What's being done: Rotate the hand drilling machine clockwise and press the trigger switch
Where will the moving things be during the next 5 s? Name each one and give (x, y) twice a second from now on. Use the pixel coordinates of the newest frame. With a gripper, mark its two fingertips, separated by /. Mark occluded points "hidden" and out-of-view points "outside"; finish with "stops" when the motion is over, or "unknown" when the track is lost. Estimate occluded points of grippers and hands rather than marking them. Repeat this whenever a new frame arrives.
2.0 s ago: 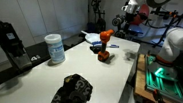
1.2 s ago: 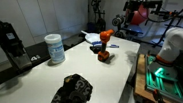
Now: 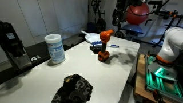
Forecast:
gripper: (113, 24)/(118, 27) (109, 26)/(115, 29) (108, 27)/(116, 30) (107, 29)/(116, 32) (108, 31)/(115, 33) (109, 32)/(113, 33) (107, 31)/(115, 34) (105, 34)/(111, 38) (105, 35)/(108, 38) (107, 35)/(107, 38) (108, 36)/(105, 38)

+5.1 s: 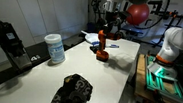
orange and black cordless drill: (105, 44) (104, 45) (104, 45) (103, 44) (101, 44) (100, 44) stops
gripper: (107, 36)/(105, 38) (107, 36)/(104, 38) (108, 36)/(104, 37) (108, 36)/(102, 37) (106, 37)/(100, 36) (105, 37)/(98, 36) (107, 37)/(96, 35) (107, 33)/(96, 31) (115, 28)/(103, 27) (117, 26)/(105, 27) (117, 28)/(105, 31)

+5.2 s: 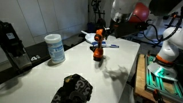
gripper: (117, 34)/(106, 38) (117, 43)/(107, 49) (114, 44)/(104, 49) (112, 42)/(103, 48) (107, 43)/(99, 50) (106, 43)/(99, 50) (103, 44)/(98, 52) (106, 43)/(101, 51) (105, 41)/(101, 49) (103, 41)/(99, 48) (102, 42)/(98, 49)

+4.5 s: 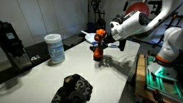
gripper: (103, 41)/(99, 48) (102, 42)/(98, 49) (102, 42)/(98, 48) (101, 42)/(97, 47) (101, 42)/(97, 47) (100, 43)/(97, 46) stops

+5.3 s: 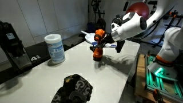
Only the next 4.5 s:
gripper: (99, 43)/(97, 46) (99, 43)/(97, 46) (101, 43)/(97, 49) (102, 46)/(98, 51) (107, 49)/(102, 55) (116, 43)/(111, 51) (120, 35)/(117, 44) (123, 28)/(120, 37) (123, 21)/(120, 30) (123, 21)/(119, 30)

